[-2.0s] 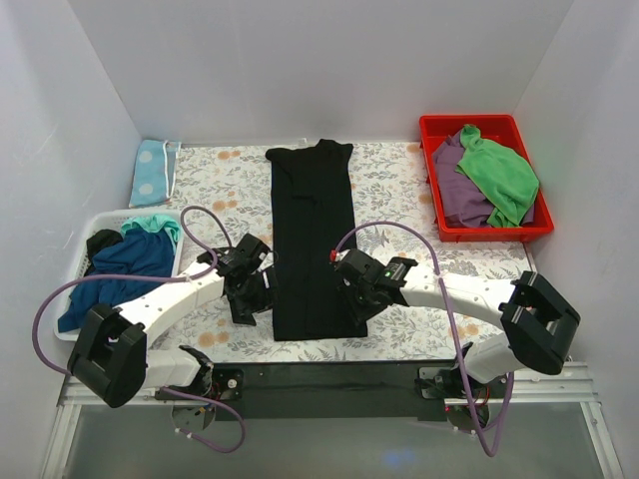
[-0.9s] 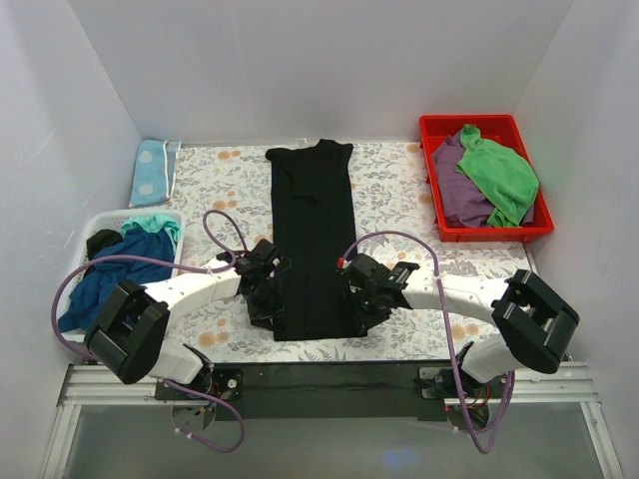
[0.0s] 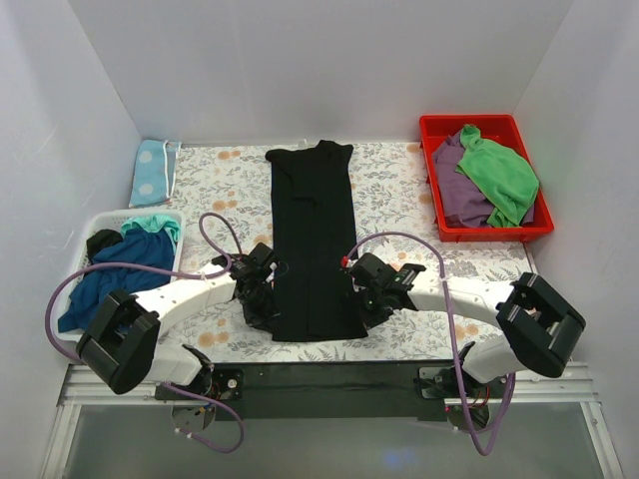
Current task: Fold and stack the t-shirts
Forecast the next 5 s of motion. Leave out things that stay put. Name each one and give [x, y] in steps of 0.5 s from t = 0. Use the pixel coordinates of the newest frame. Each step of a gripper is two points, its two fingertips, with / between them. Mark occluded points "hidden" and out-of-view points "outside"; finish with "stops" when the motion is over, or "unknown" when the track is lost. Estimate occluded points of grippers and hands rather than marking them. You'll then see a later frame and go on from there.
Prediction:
black t-shirt: [315, 242] [313, 220] [313, 208] [311, 200] [310, 200] [310, 200] [311, 199] [312, 198] [312, 198] [313, 203] [316, 218]
robot's left gripper: [274, 332]/[276, 331] [277, 285]/[280, 284] [277, 231]/[279, 230] [276, 207]/[278, 206] [271, 198]/[285, 193] [269, 215]/[283, 209] [280, 209]/[293, 205] [267, 188]/[280, 183] [260, 221]/[276, 215] [273, 236]/[287, 231] [274, 259]/[289, 254]
robot's right gripper: [361, 329]/[361, 329] [351, 279]/[351, 279] [348, 222]/[348, 222] [343, 211]/[343, 211] [343, 192]/[348, 191] [325, 219]/[329, 218] [335, 210]/[337, 209] [360, 177]/[362, 178] [333, 220]/[336, 219] [332, 244]/[335, 244] [340, 254]/[342, 253]

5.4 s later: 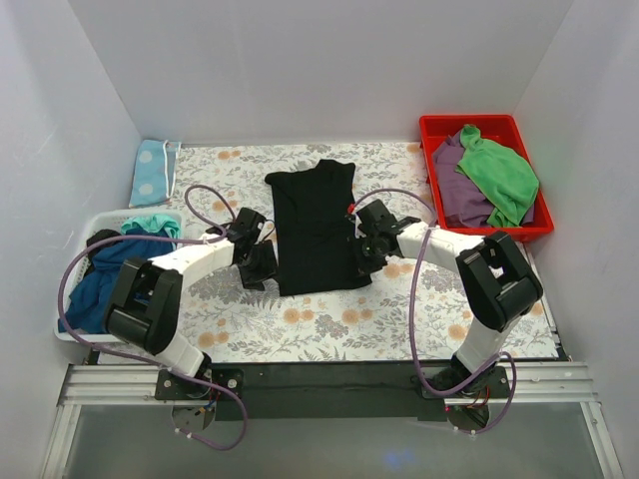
black t-shirt: [318, 230] [318, 230] [318, 230] [318, 230] [318, 233] [320, 241] [319, 241] [318, 248] [313, 231] [315, 227] [315, 224]
robot's left gripper: [265, 288]/[281, 282] [265, 283]/[282, 276] [272, 285]/[289, 279] [280, 288]/[292, 283] [285, 294]/[287, 293] [279, 291]/[281, 290] [275, 278]/[277, 277] [273, 285]/[275, 284] [274, 231]/[276, 230] [288, 202]/[290, 200] [272, 183]/[294, 173]
robot's right gripper: [354, 275]/[355, 275] [356, 270]/[367, 268] [366, 276]/[378, 274] [357, 279]/[366, 278] [357, 283]/[357, 283] [362, 289]/[362, 289] [362, 283]/[362, 283] [361, 289]/[361, 289] [347, 238]/[347, 238] [346, 212]/[346, 212] [354, 181]/[358, 181]

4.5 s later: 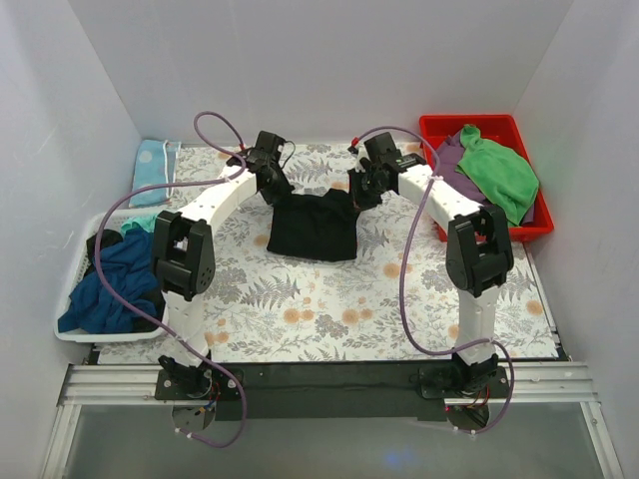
robot's left gripper: [288, 202]/[290, 200] [272, 183]/[294, 173] [280, 193]/[299, 185] [288, 189]/[305, 183] [276, 192]/[294, 185] [268, 171]/[288, 162] [286, 228]/[301, 221] [282, 238]/[298, 231] [276, 237]/[292, 231] [269, 228]/[291, 222] [257, 201]/[282, 192]
robot's right gripper: [346, 212]/[346, 212] [354, 181]/[358, 181] [344, 195]/[348, 195] [332, 196]/[334, 197] [354, 193]/[356, 194] [348, 175]/[350, 175] [339, 246]/[340, 246] [342, 251]/[342, 251] [363, 255]/[363, 255] [361, 240]/[381, 239] [340, 230]/[357, 234]

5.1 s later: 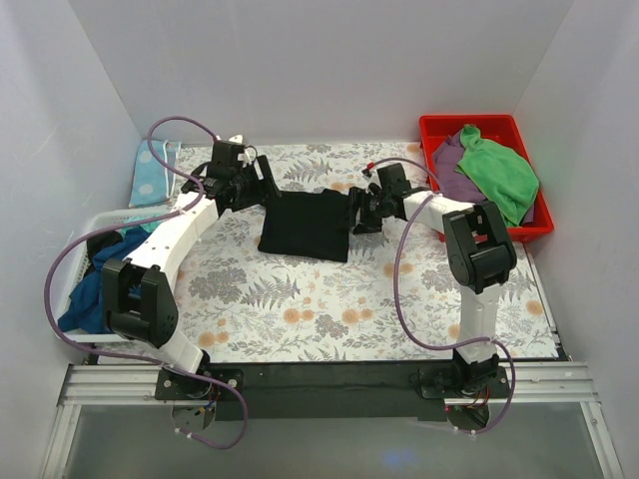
black t-shirt: [308, 226] [305, 225] [310, 233] [372, 269] [429, 286] [466, 283] [489, 278] [499, 274] stops
robot's left gripper: [254, 202]/[279, 193] [246, 201]/[271, 191] [244, 202]/[269, 192] [247, 204]/[272, 194] [252, 205]/[276, 196] [249, 214]/[273, 204] [250, 213]/[274, 203] [250, 216]/[274, 206] [250, 217]/[274, 208] [249, 216]/[273, 206] [244, 210]/[269, 201]
robot's right gripper: [336, 227]/[352, 231] [335, 228]/[338, 229] [347, 240]/[347, 240] [411, 278]/[411, 278] [473, 296]/[473, 296] [515, 285]/[515, 285] [537, 281]/[537, 281] [542, 267]/[550, 268] [519, 229]/[525, 230] [418, 192]/[422, 192] [383, 185]/[386, 184]

